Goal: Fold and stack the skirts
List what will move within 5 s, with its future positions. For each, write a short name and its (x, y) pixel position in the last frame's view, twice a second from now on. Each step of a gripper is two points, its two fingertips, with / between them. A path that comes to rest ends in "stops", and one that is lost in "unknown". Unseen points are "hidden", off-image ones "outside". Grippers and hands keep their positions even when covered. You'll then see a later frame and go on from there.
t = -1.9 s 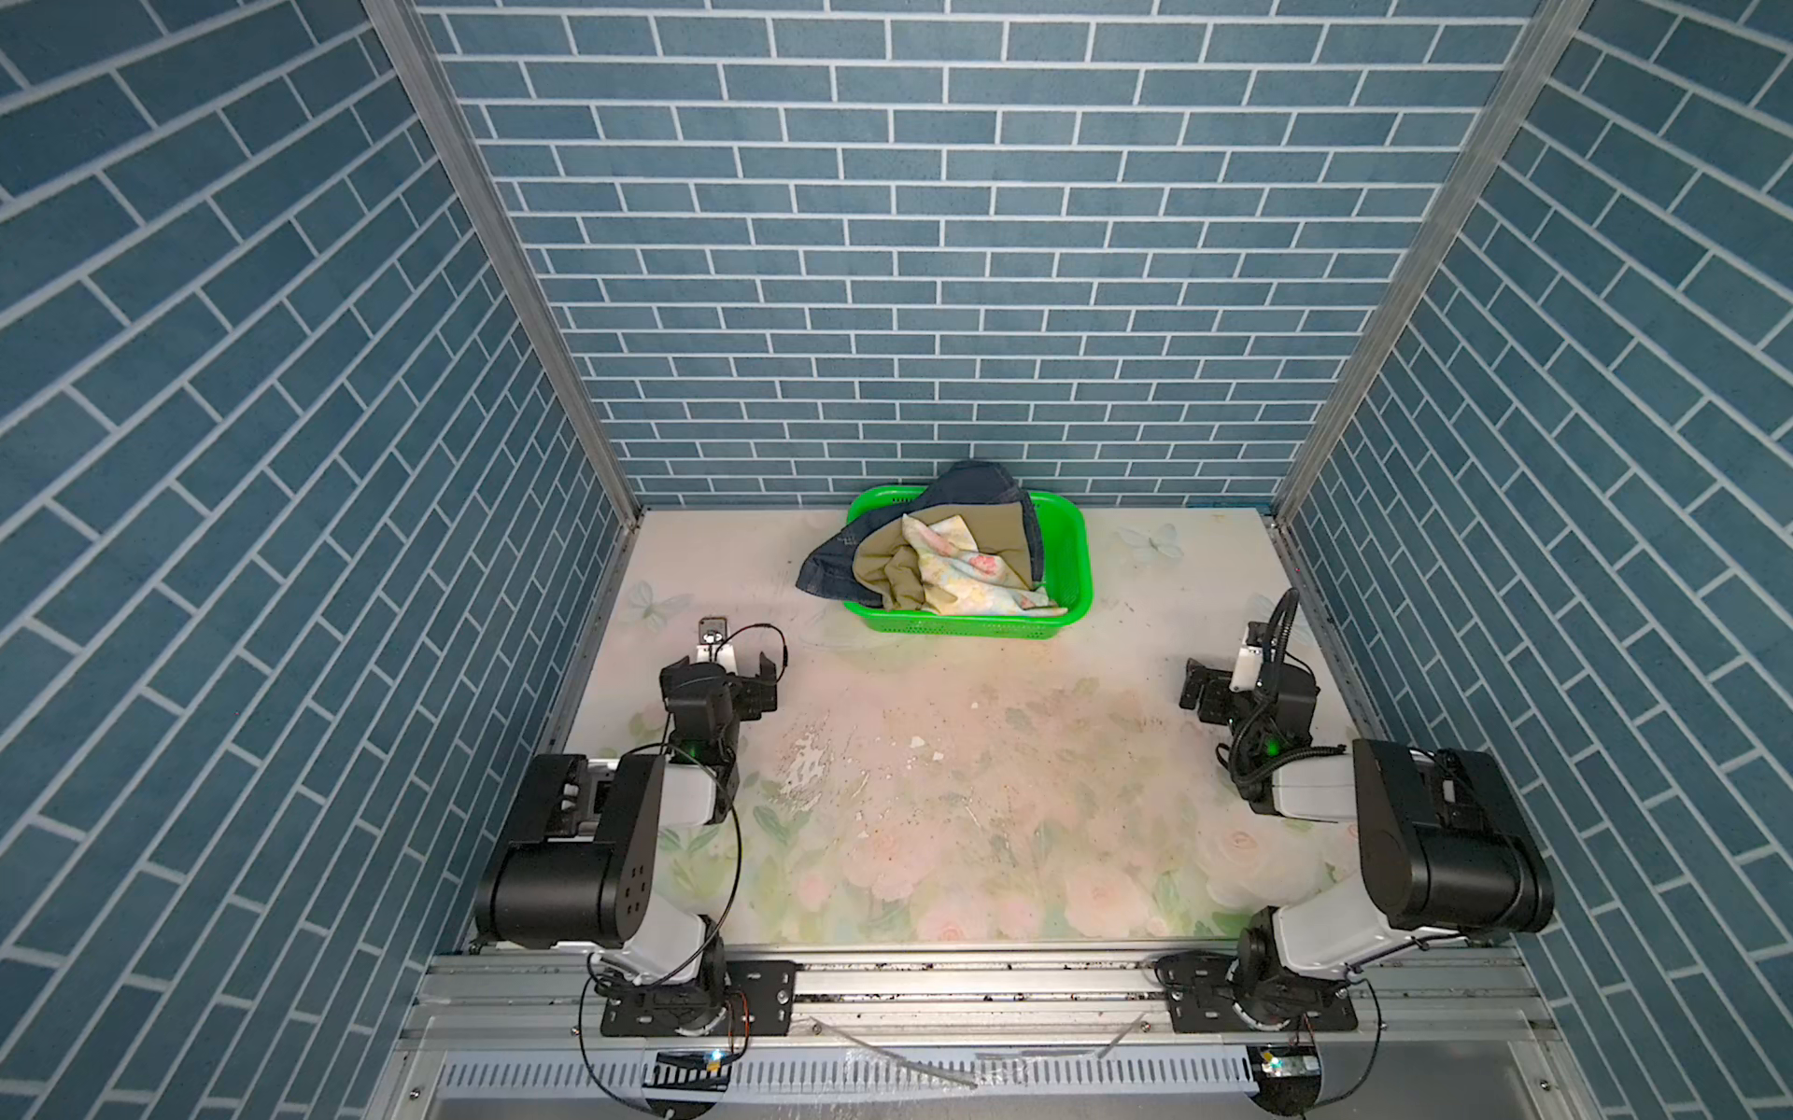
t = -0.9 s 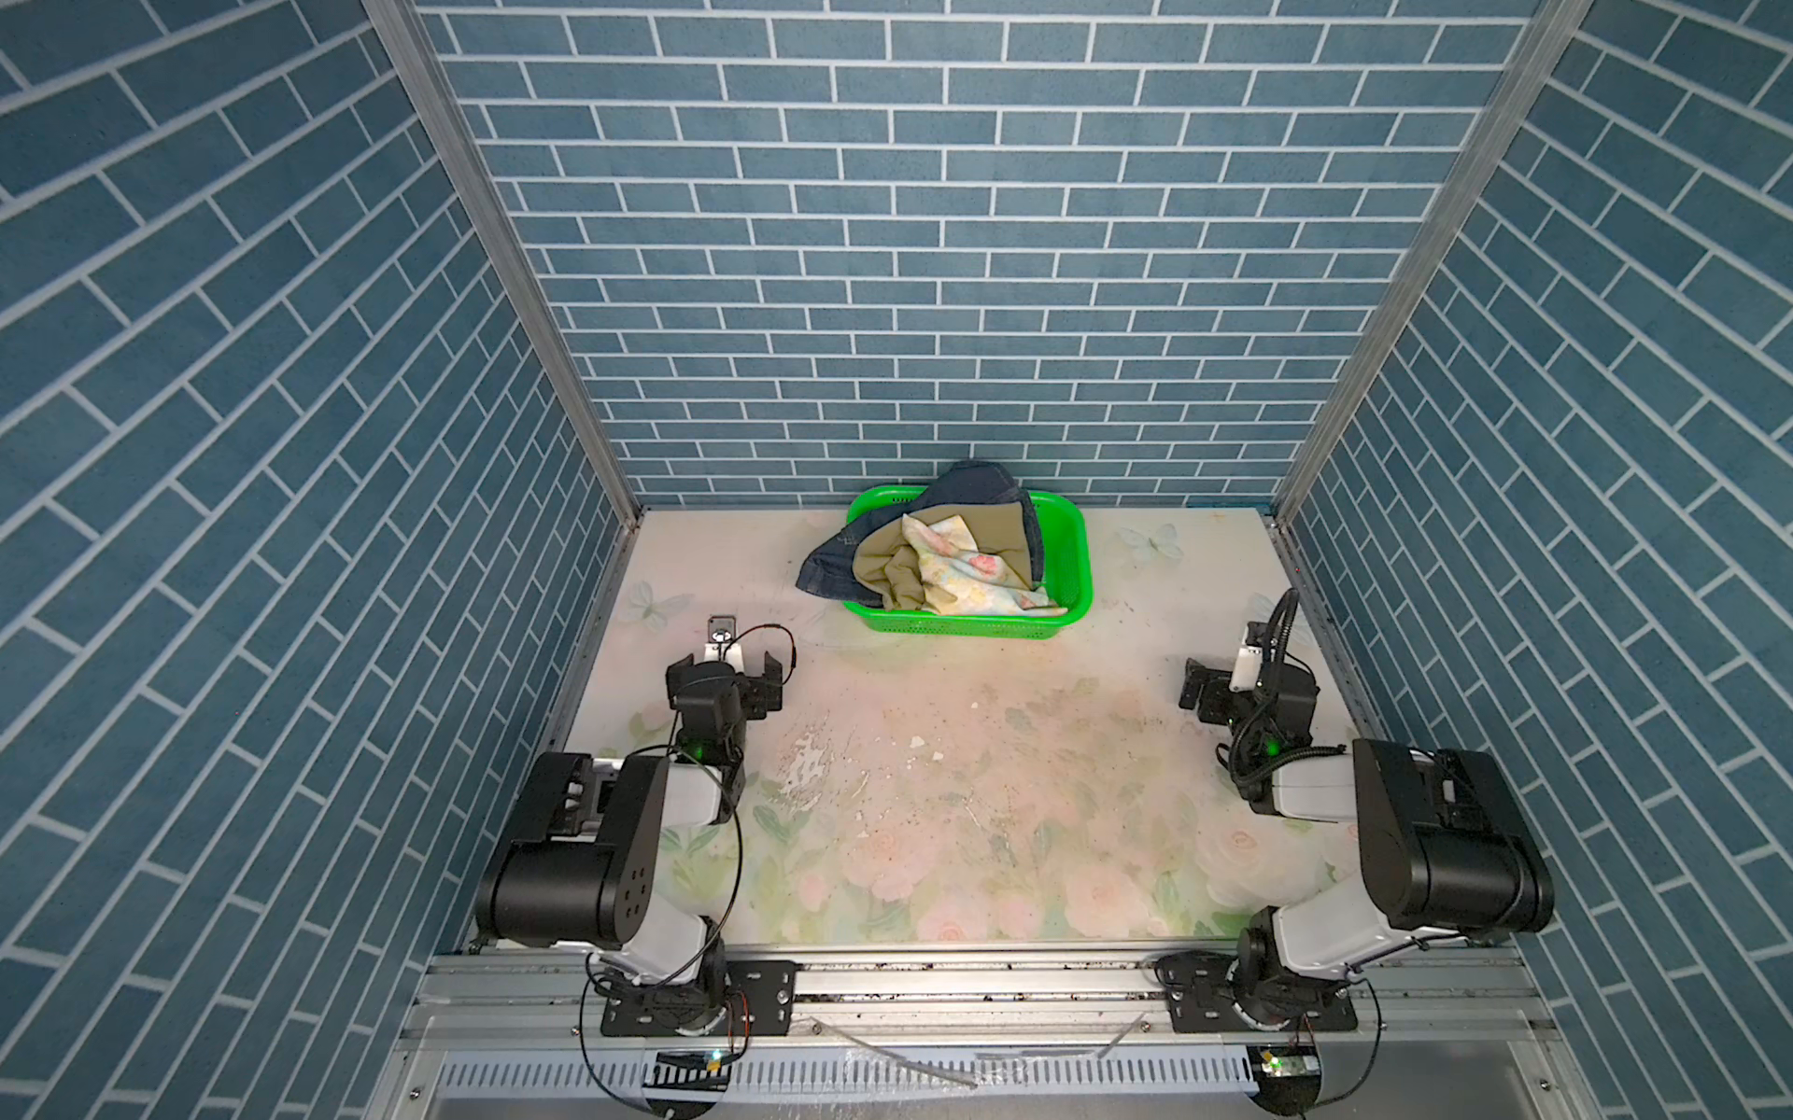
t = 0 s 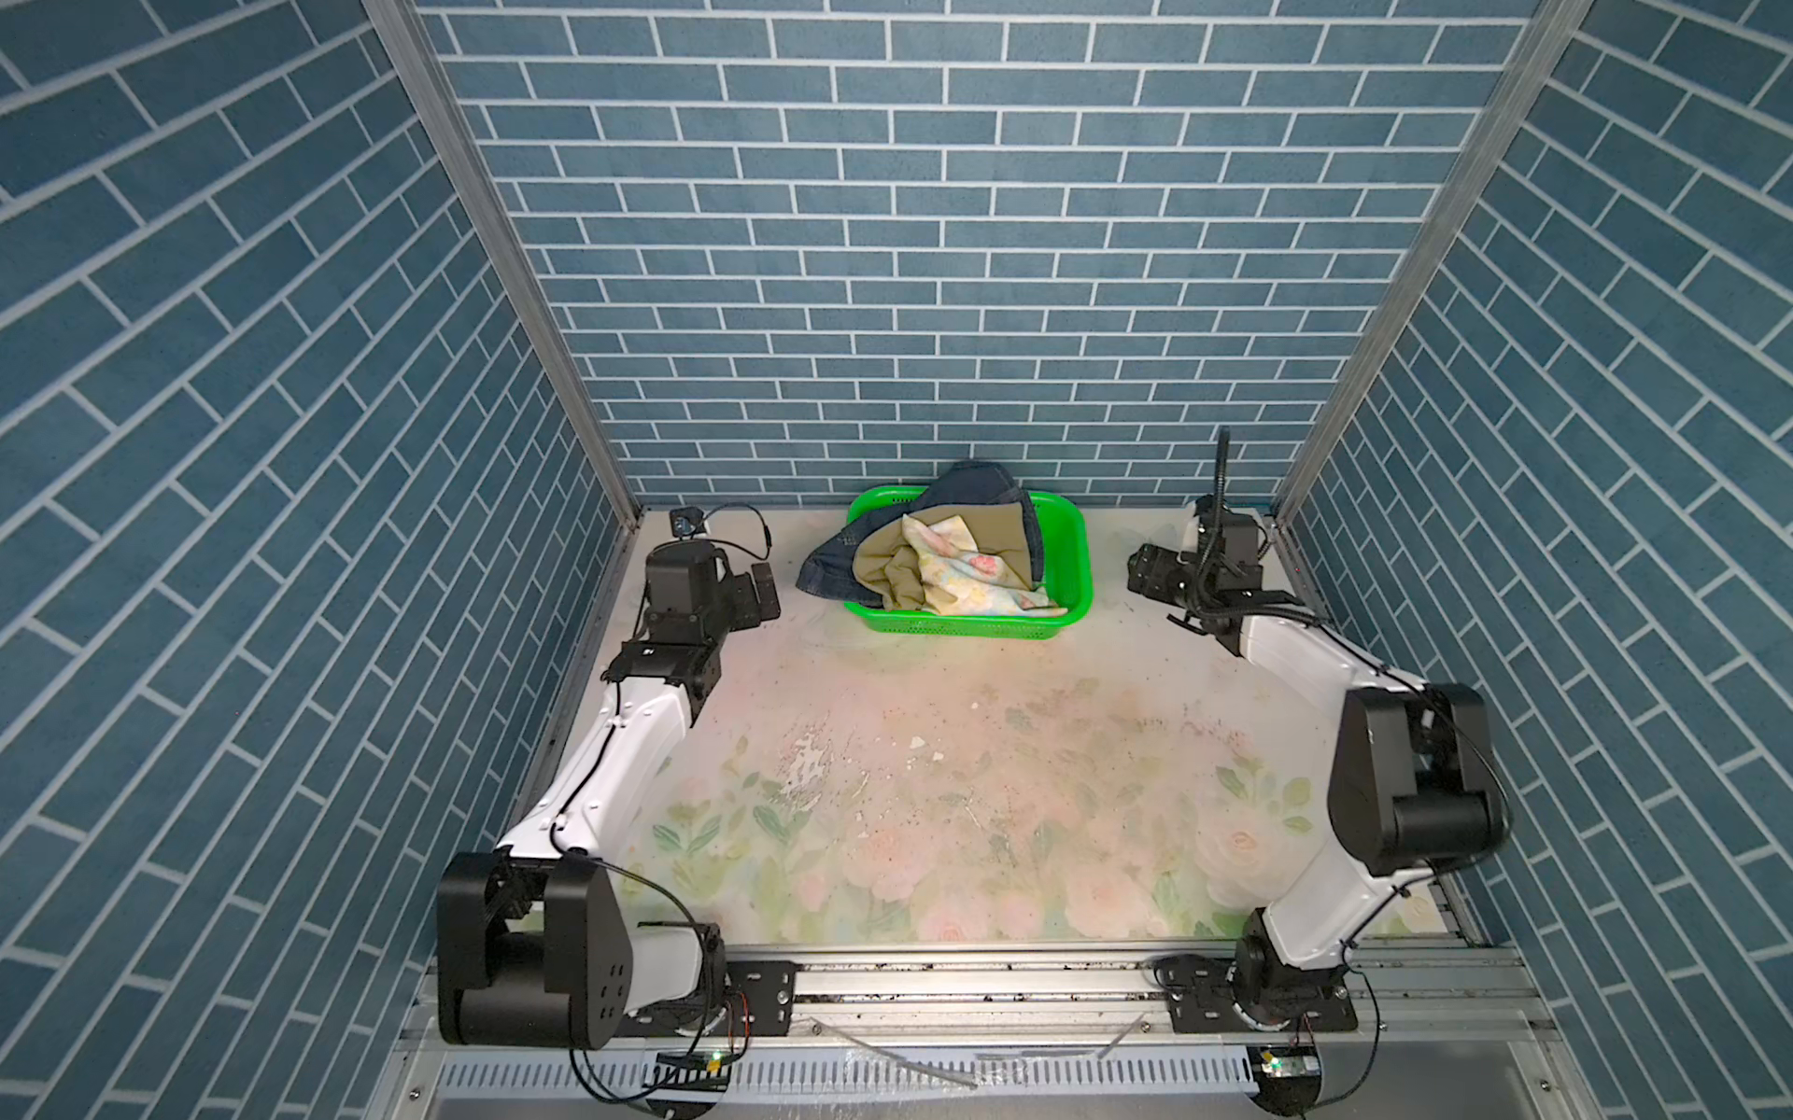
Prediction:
green plastic basket: (969, 560) (949, 558) (834, 566) (745, 580) (731, 582) stops
pastel floral skirt: (969, 574) (953, 572) (842, 580) (737, 589) (720, 591) (716, 589) (710, 585) (721, 584) (748, 578) (776, 572) (852, 557)
olive green skirt: (944, 557) (928, 555) (817, 561) (719, 576) (703, 580) (700, 577) (695, 574) (695, 574) (697, 574) (700, 574) hidden
navy denim skirt: (924, 532) (908, 530) (799, 535) (711, 551) (698, 554) (694, 553) (689, 552) (689, 552) (689, 552) (689, 552) hidden
robot's left gripper: (691, 583)/(764, 571) (699, 591)/(771, 578) (680, 592)/(754, 576) (706, 596)/(780, 586) (812, 614)/(877, 630) (801, 611)/(859, 629) (785, 600)/(845, 615) (715, 581)/(788, 574) (693, 622)/(712, 613) (717, 549)/(719, 549) (807, 456)/(808, 456)
robot's right gripper: (1128, 560)/(1175, 574) (1041, 536)/(1077, 545) (904, 527)/(938, 530) (944, 513)/(979, 525) (1084, 520)/(1125, 532) (1106, 546)/(1151, 554) (1111, 557)/(1157, 563) (1109, 591)/(1156, 594) (1111, 608)/(1156, 609) (1129, 610)/(1175, 613) (1147, 606)/(1195, 613)

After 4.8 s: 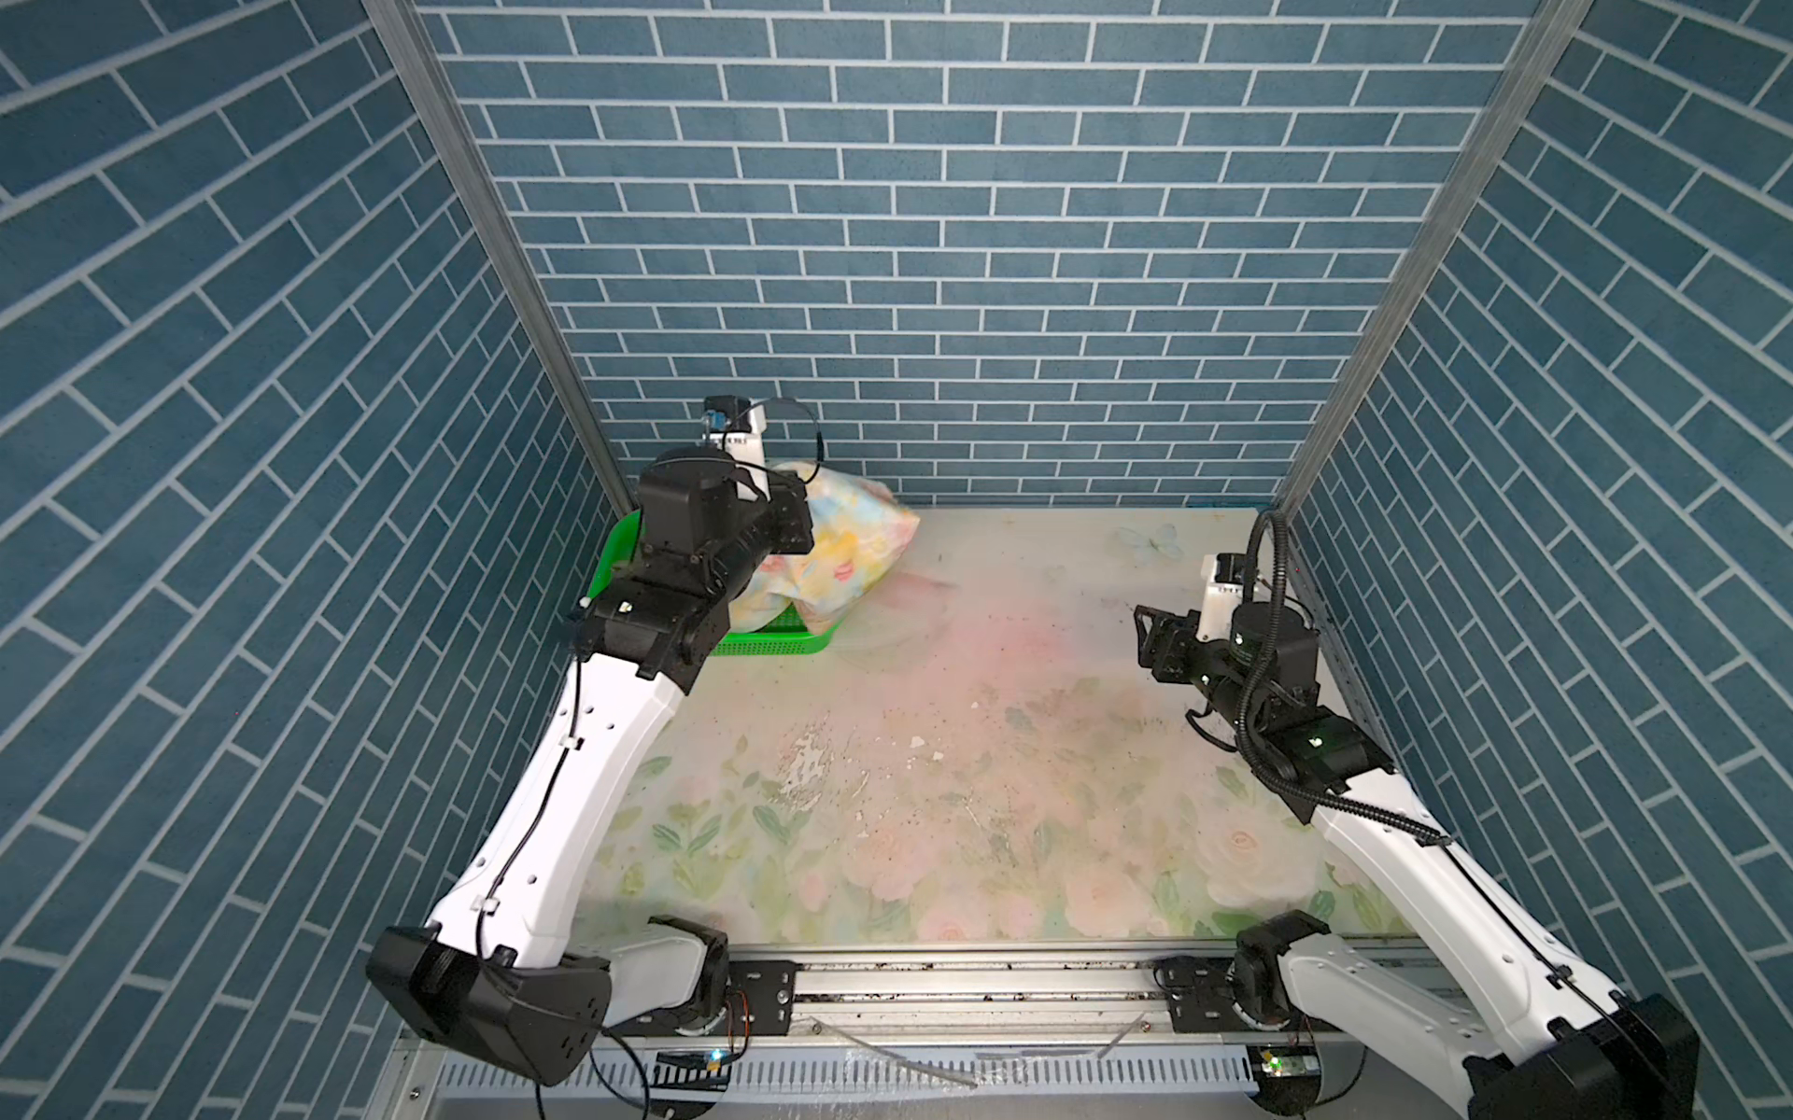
pastel floral skirt: (824, 549) (894, 568) (1048, 678) (1070, 711) (1070, 711) (1070, 710) (1070, 706) (1070, 702) (1075, 673) (1079, 563) (1083, 575)
robot's left gripper: (793, 475)/(794, 475) (896, 445)/(897, 445) (992, 527)/(1036, 545) (965, 627)/(1022, 661) (966, 683)/(1021, 723) (929, 625)/(987, 631) (943, 606)/(995, 596) (953, 593)/(994, 582) (971, 566)/(972, 566) (953, 402)/(954, 402) (952, 494)/(953, 494)
robot's right gripper: (1139, 610)/(1186, 615) (1176, 598)/(1232, 611) (1241, 600)/(1304, 624) (1193, 651)/(1247, 673) (1183, 656)/(1221, 683) (1166, 633)/(1194, 654) (1165, 628)/(1166, 629) (1160, 625)/(1160, 625) (1165, 589)/(1166, 589) (1214, 467)/(1214, 468) (1242, 529)/(1243, 529)

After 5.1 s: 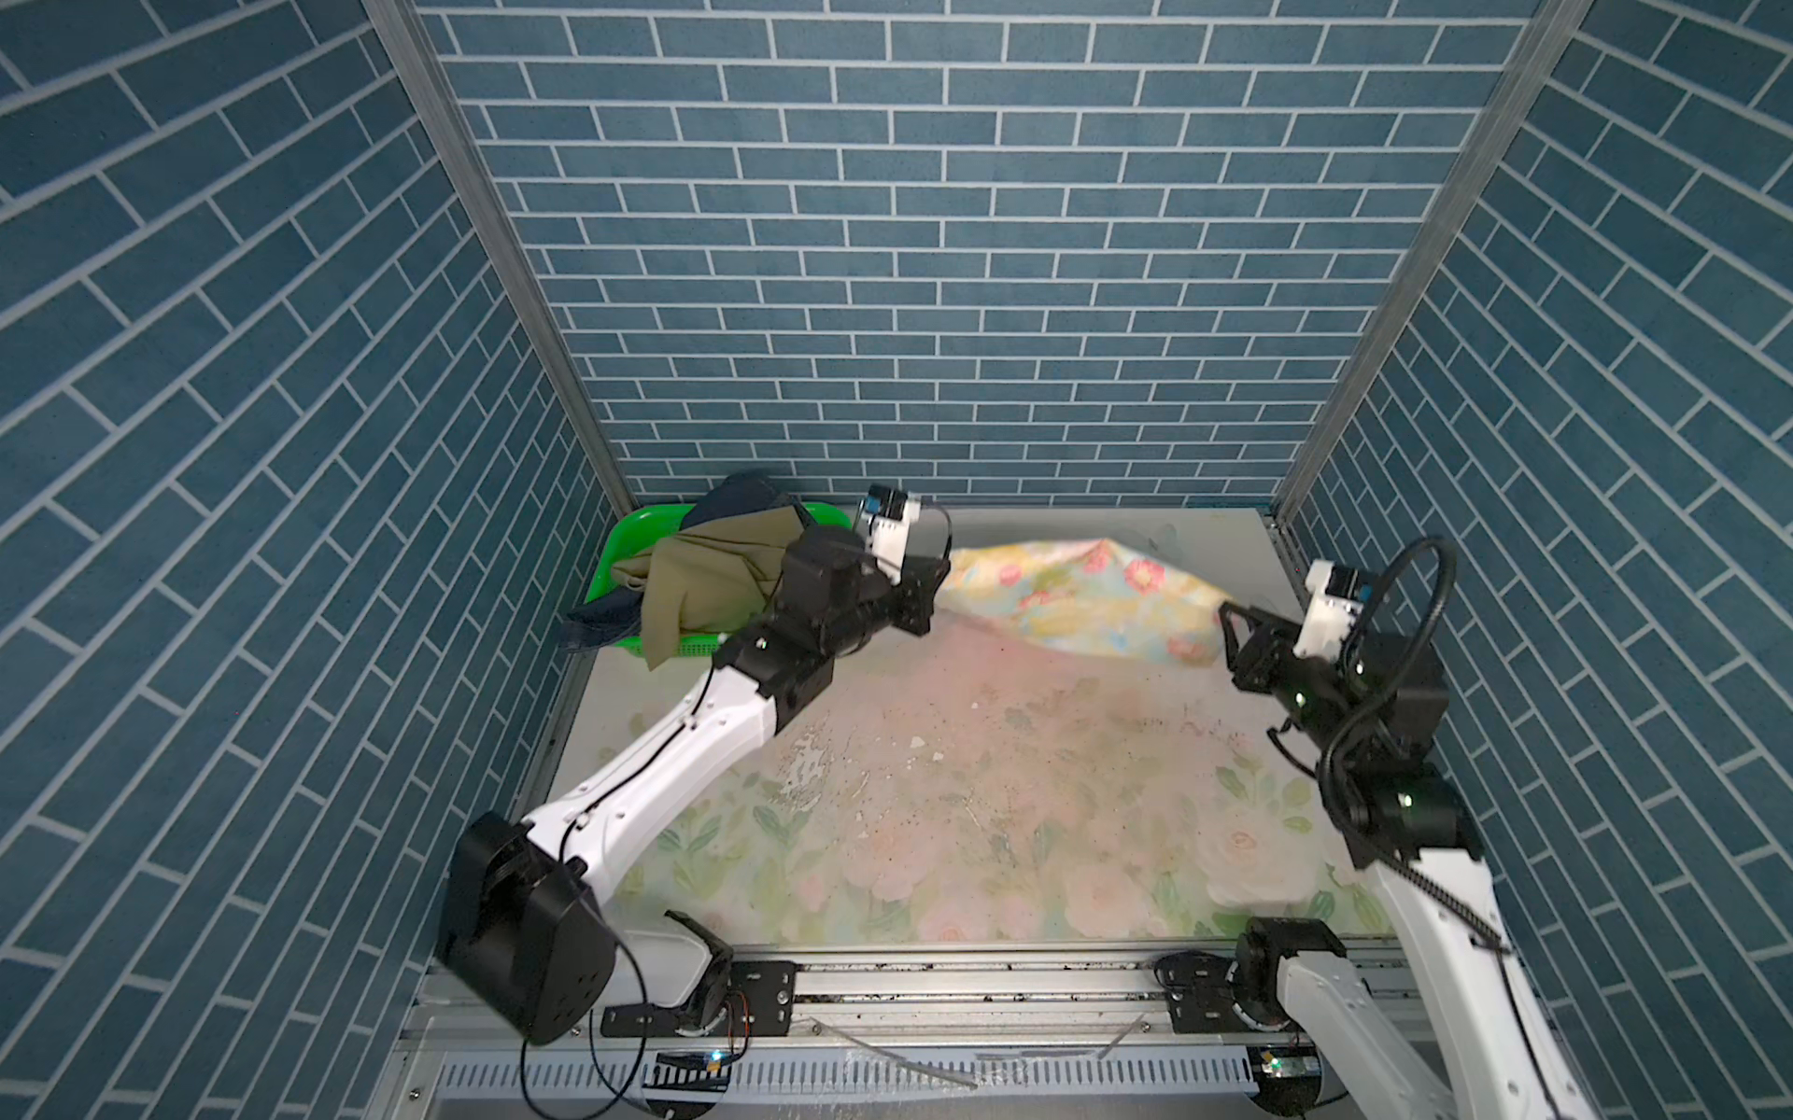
pastel floral skirt: (1084, 599) (1048, 703) (1048, 703) (1048, 703) (1048, 703) (1048, 703) (1048, 703) (1050, 700) (1052, 697) (1056, 686) (1068, 646)
robot's left gripper: (941, 565)/(949, 567) (879, 632)/(941, 644) (930, 610)/(988, 619) (924, 592)/(980, 597) (886, 660)/(945, 665) (853, 742)/(910, 748) (858, 779)/(908, 783) (872, 761)/(917, 763) (894, 759)/(910, 759) (923, 693)/(925, 693) (901, 527)/(903, 527)
robot's right gripper: (1226, 607)/(1249, 613) (1192, 698)/(1233, 727) (1180, 633)/(1212, 661) (1176, 604)/(1191, 618) (1146, 654)/(1174, 670) (1148, 782)/(1179, 799) (1148, 824)/(1178, 840) (1153, 829)/(1156, 831) (1152, 823)/(1152, 823) (1176, 754)/(1176, 754) (1253, 589)/(1254, 589)

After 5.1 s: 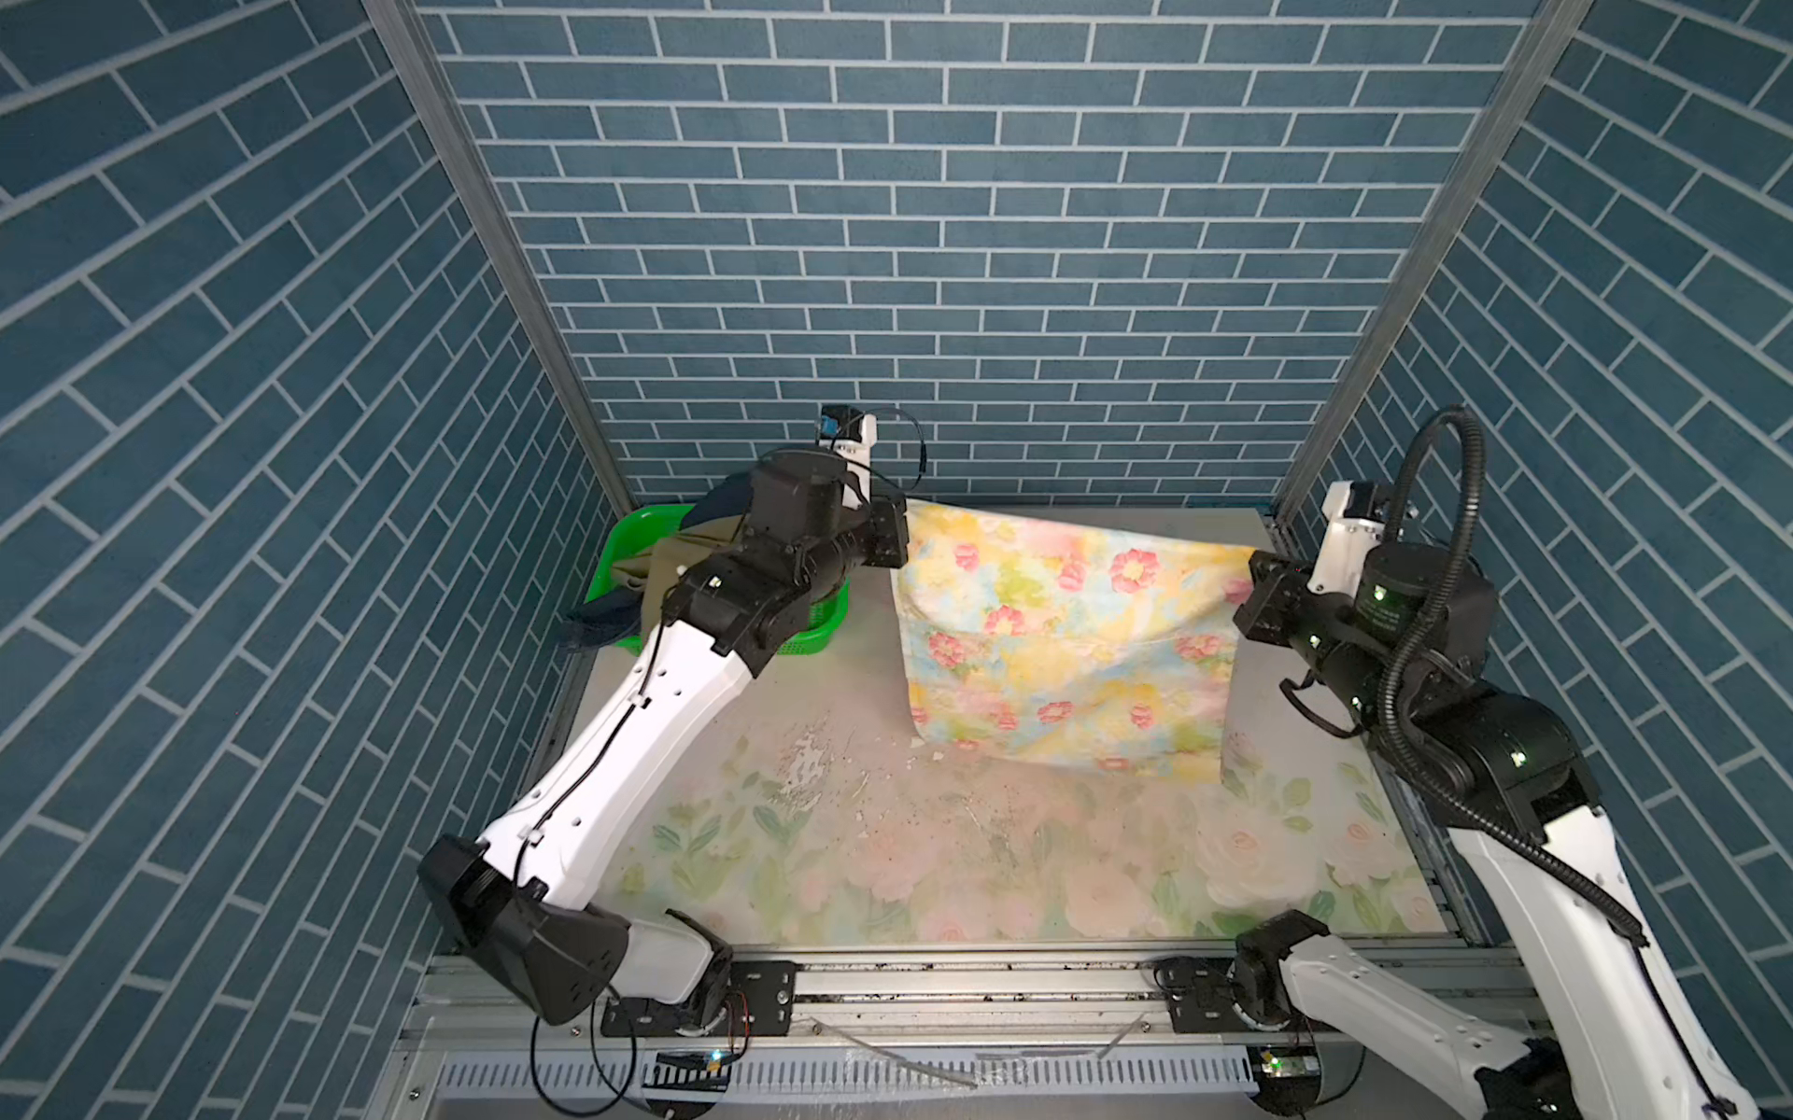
pastel floral skirt: (1070, 638) (1080, 537) (1070, 605) (1056, 689) (1056, 689) (1056, 689) (1056, 689) (1056, 689) (1056, 689) (1028, 700) (992, 714)
robot's left gripper: (900, 496)/(901, 496) (918, 376)/(920, 376) (911, 616)/(926, 619) (877, 644)/(929, 655) (941, 651)/(995, 668) (952, 595)/(1007, 607) (947, 667)/(1004, 684) (891, 781)/(948, 782) (882, 811)/(928, 784) (918, 775)/(919, 774) (822, 795)/(853, 776)
robot's right gripper: (1255, 554)/(1256, 554) (1272, 422)/(1273, 422) (1224, 661)/(1248, 667) (1181, 722)/(1232, 747) (1186, 640)/(1225, 672) (1197, 622)/(1230, 651) (1198, 612)/(1230, 636) (1171, 594)/(1208, 612) (1172, 613)/(1212, 631) stops

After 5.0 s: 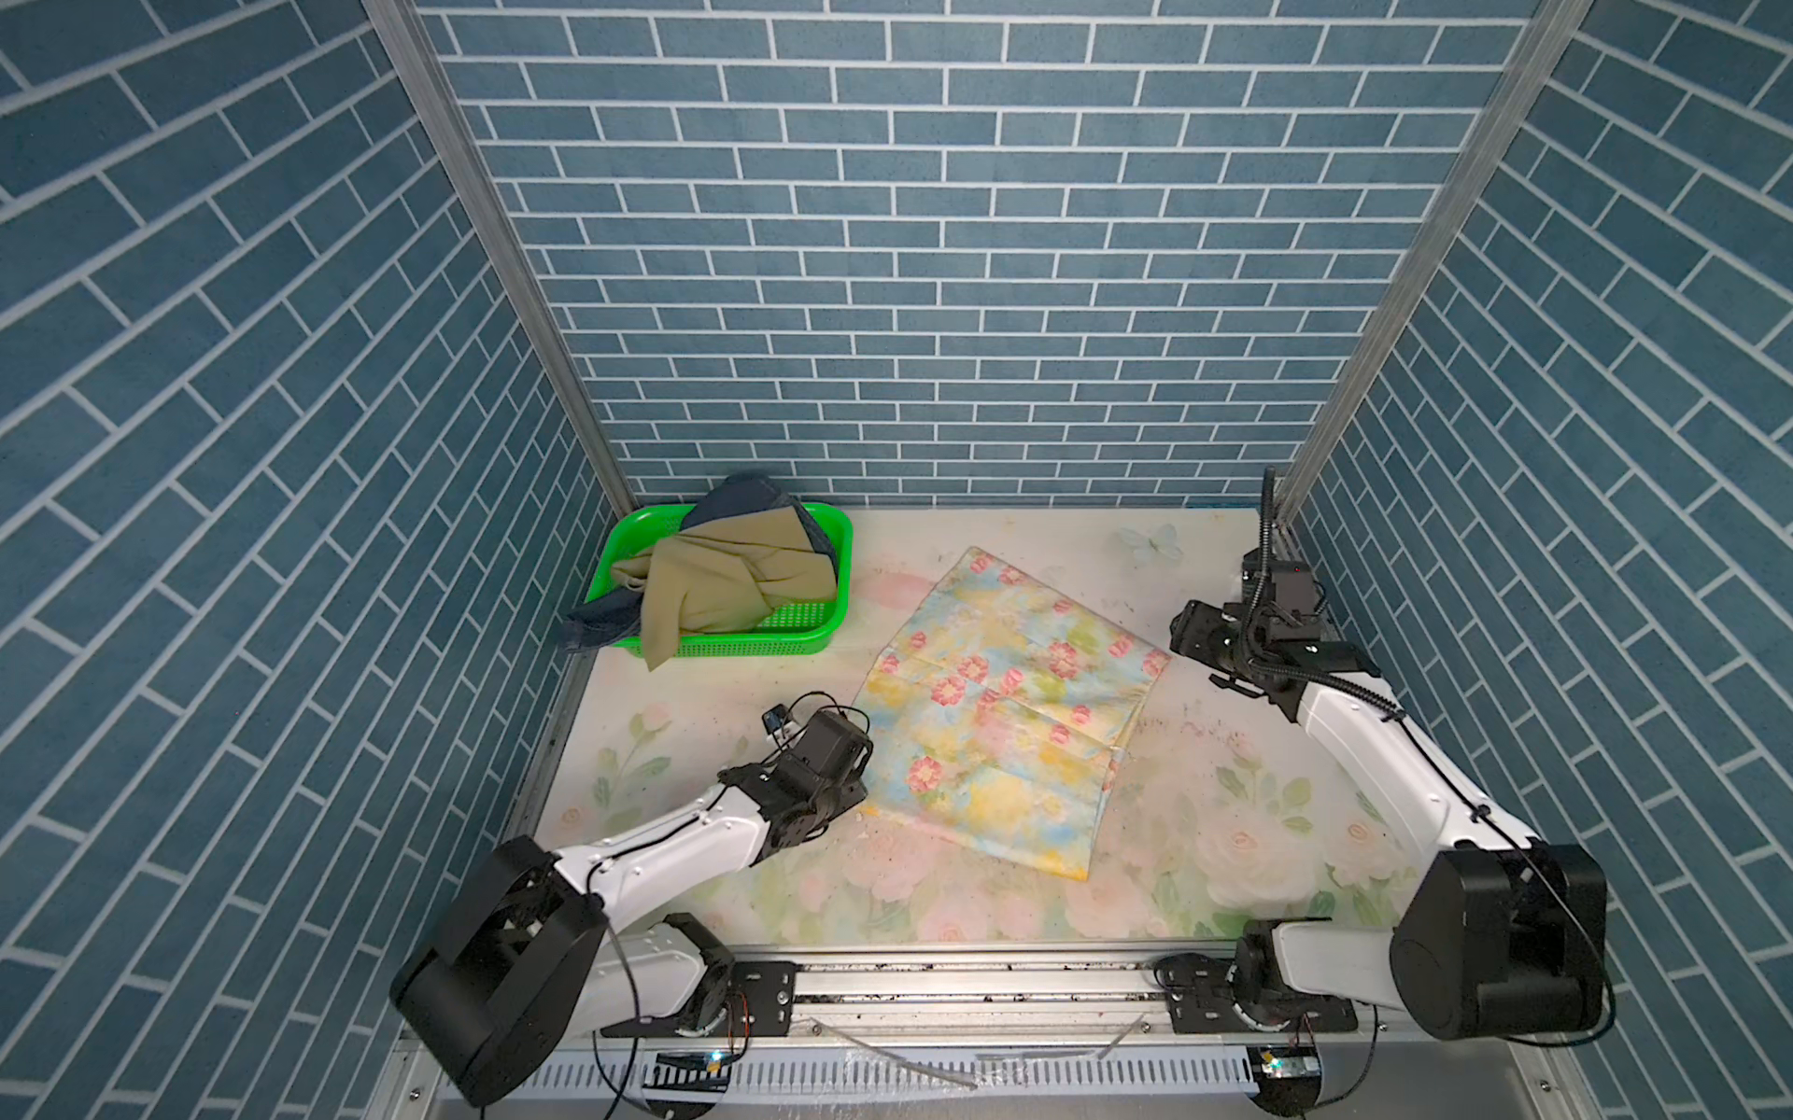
pastel floral skirt: (992, 714) (992, 714) (992, 714) (992, 714) (992, 714) (993, 712) (995, 705) (999, 687) (1003, 669) (1012, 701) (1019, 717)
robot's left gripper: (822, 795)/(853, 776) (900, 654)/(970, 664) (945, 551)/(999, 566) (950, 557)/(997, 559) (952, 551)/(992, 544) (957, 551)/(993, 545) (956, 549)/(993, 542) (965, 551)/(966, 551) (955, 503)/(956, 503) (919, 578)/(920, 578) (891, 669)/(927, 670)
robot's right gripper: (1173, 623)/(1215, 641) (1156, 638)/(1190, 660) (1151, 642)/(1184, 663) (1150, 635)/(1180, 655) (1140, 654)/(1170, 675) (1138, 647)/(1161, 663) (1137, 637)/(1137, 638) (1123, 631)/(1124, 631) (1139, 585)/(1140, 585) (1148, 609)/(1149, 609) (1158, 698)/(1198, 704)

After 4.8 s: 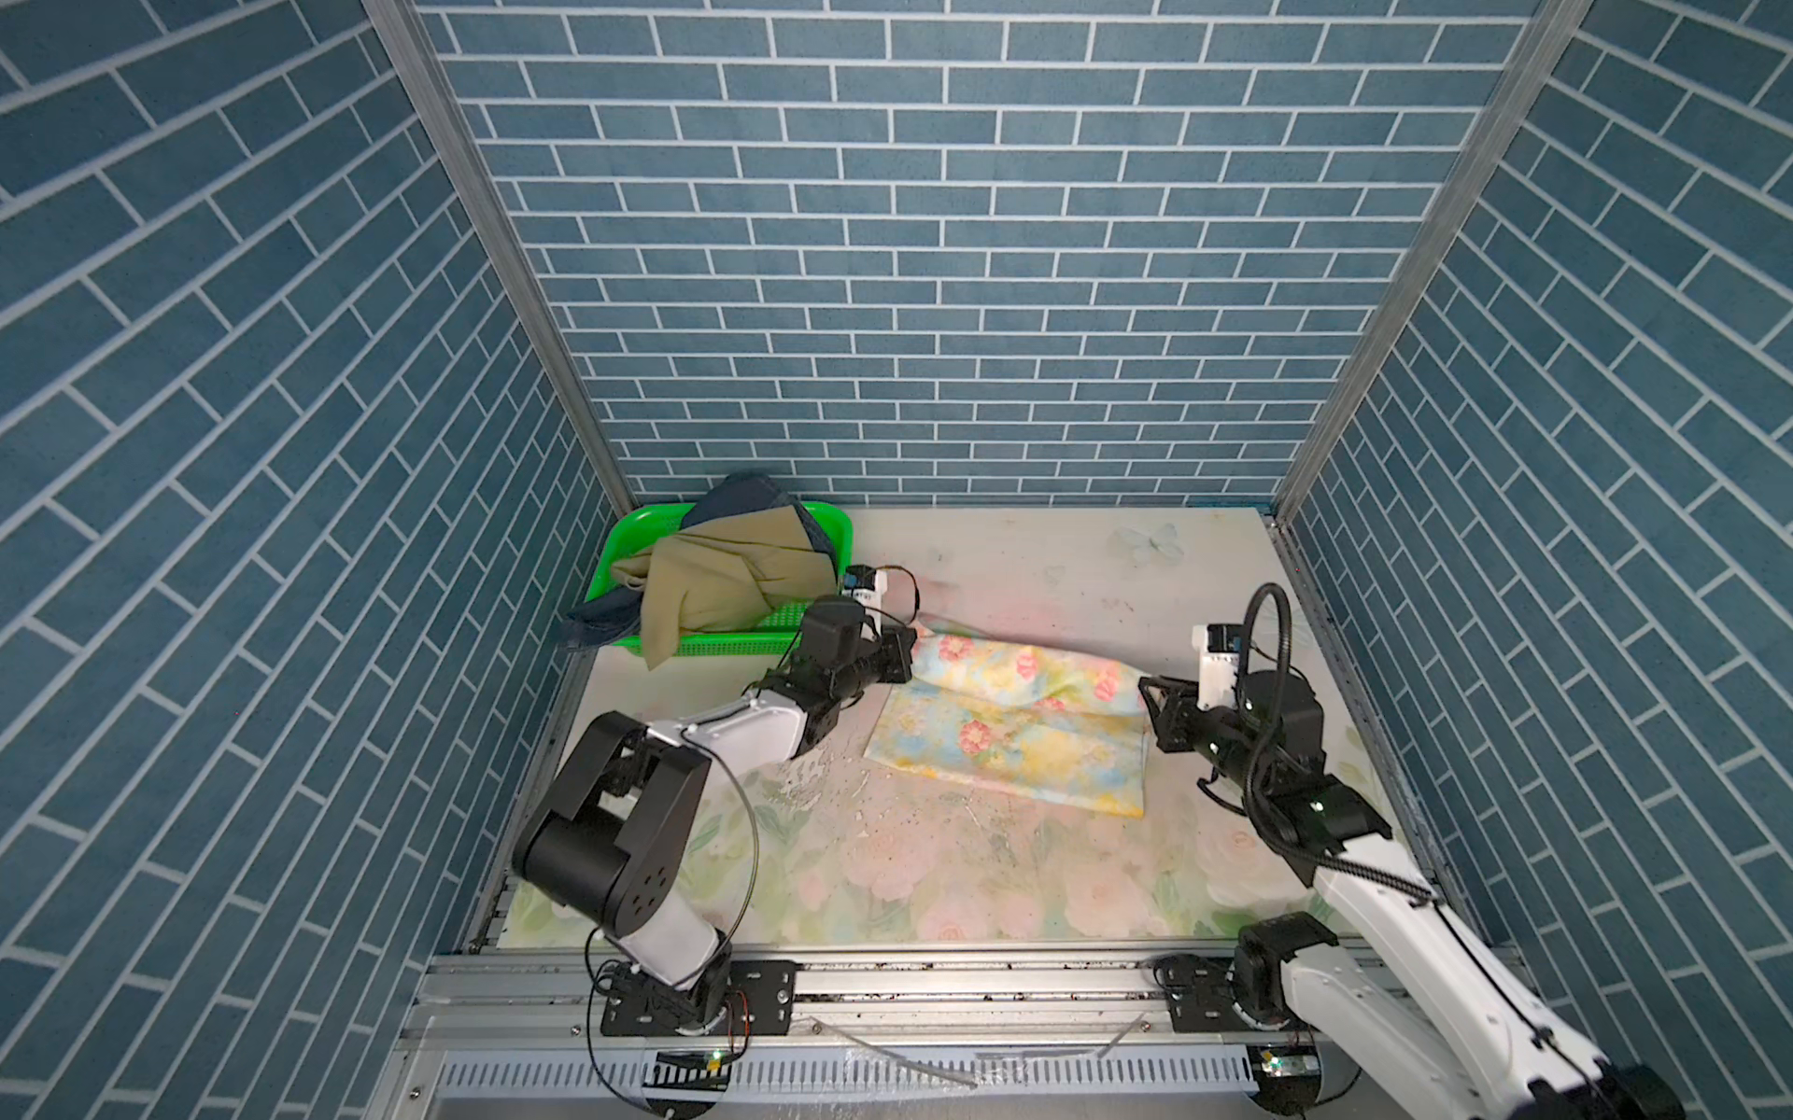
robot's left gripper: (914, 635)/(916, 635) (864, 678)/(907, 676) (858, 719)/(903, 715) (869, 750)/(908, 745) (873, 740)/(911, 735) (897, 741)/(898, 740) (903, 682)/(904, 682) (879, 698)/(880, 698) (873, 727)/(875, 727) (842, 721)/(896, 718) (857, 681)/(917, 684)
robot's right gripper: (1142, 682)/(1160, 683) (1152, 741)/(1185, 756) (1142, 765)/(1174, 785) (1140, 768)/(1163, 783) (1140, 775)/(1160, 788) (1145, 790)/(1147, 791) (1149, 772)/(1150, 773) (1139, 776)/(1140, 776) (1140, 796)/(1148, 799) (1129, 795)/(1161, 811) (1120, 767)/(1153, 790)

